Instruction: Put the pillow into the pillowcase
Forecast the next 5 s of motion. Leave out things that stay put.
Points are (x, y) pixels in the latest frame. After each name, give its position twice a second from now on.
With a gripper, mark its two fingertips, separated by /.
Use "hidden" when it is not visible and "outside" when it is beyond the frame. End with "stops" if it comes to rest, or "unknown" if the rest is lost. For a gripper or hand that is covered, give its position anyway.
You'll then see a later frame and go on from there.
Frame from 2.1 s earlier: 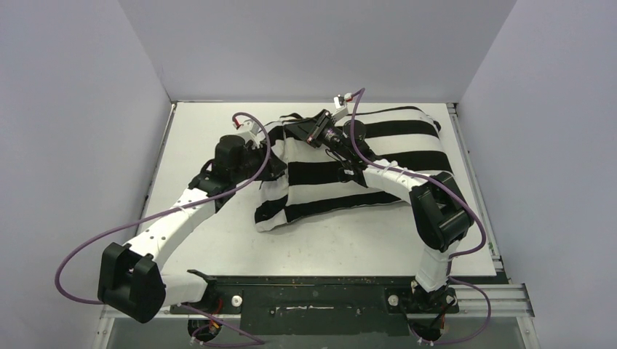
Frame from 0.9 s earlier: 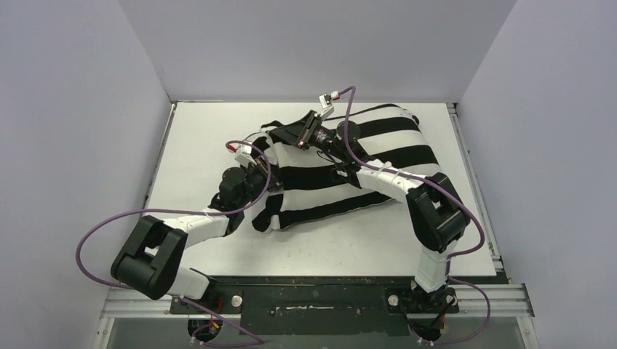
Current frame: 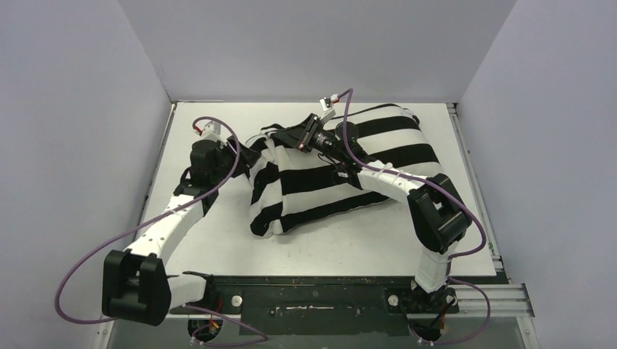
robot's left gripper: (249, 159)/(258, 154) (250, 153)/(260, 148) (258, 149)/(268, 145) (285, 138)/(286, 138) (292, 137)/(292, 136) (275, 139)/(279, 135) (250, 153)/(256, 147) (249, 157)/(256, 153) (255, 134)/(262, 131) (274, 145)/(281, 143) (255, 137)/(268, 134)
robot's right gripper: (275, 135)/(275, 136) (275, 135)/(275, 136) (274, 136)/(274, 136) (269, 124)/(269, 124) (259, 124)/(260, 124) (272, 124)/(273, 124) (270, 124)/(270, 125) (265, 124)/(268, 127) (284, 117)/(296, 122) (335, 124)/(355, 133) (395, 153)/(417, 178)

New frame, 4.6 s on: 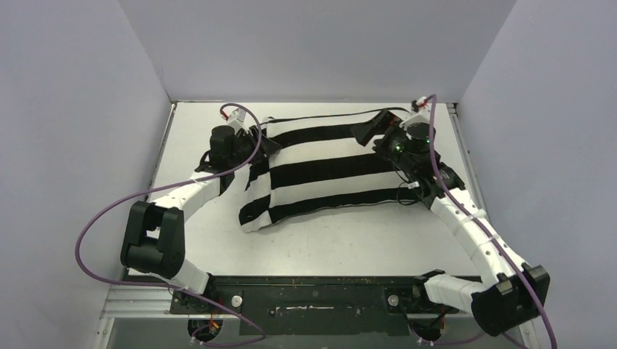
pillow in black-and-white striped pillowcase: (342, 163) (342, 163) (342, 163) (342, 163) (342, 163) (342, 163) (344, 155) (341, 143) (308, 167) stops
robot's left gripper: (273, 149)/(280, 146) (242, 142)/(259, 137) (228, 208)/(245, 194) (233, 224)/(246, 207) (237, 220)/(250, 203) (246, 217)/(256, 206) (235, 180)/(237, 179) (207, 126)/(208, 125) (198, 94)/(200, 93) (205, 110)/(207, 109) (201, 111)/(203, 110)
robot's right gripper: (353, 129)/(375, 140) (403, 166)/(424, 192) (452, 202)/(459, 232) (457, 202)/(453, 229) (463, 194)/(454, 219) (454, 187)/(446, 206) (463, 187)/(463, 189) (519, 132)/(519, 135) (516, 91)/(518, 104) (391, 193)/(401, 215) (375, 210)/(384, 235)

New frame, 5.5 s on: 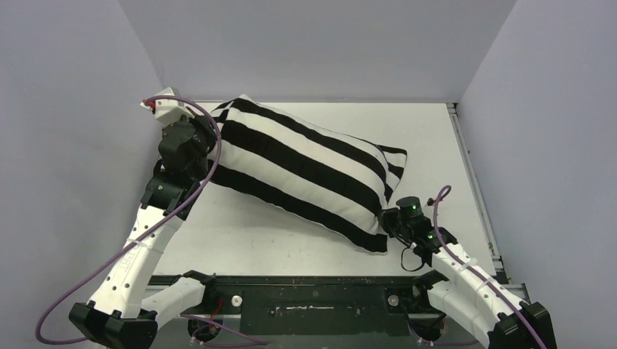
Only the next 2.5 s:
pillow in black-and-white striped pillowcase: (308, 171) (311, 172) (313, 195) (321, 180) (318, 171) (320, 173)
robot's left gripper: (203, 116)/(204, 115) (196, 114)/(198, 113) (198, 114)/(200, 113) (198, 89)/(212, 82) (209, 109)/(239, 103) (237, 135)/(262, 139)
robot's right gripper: (376, 212)/(376, 214) (416, 174)/(417, 176) (427, 146)/(428, 148) (423, 102)/(438, 123) (412, 123)/(439, 142) (406, 152)/(435, 165)

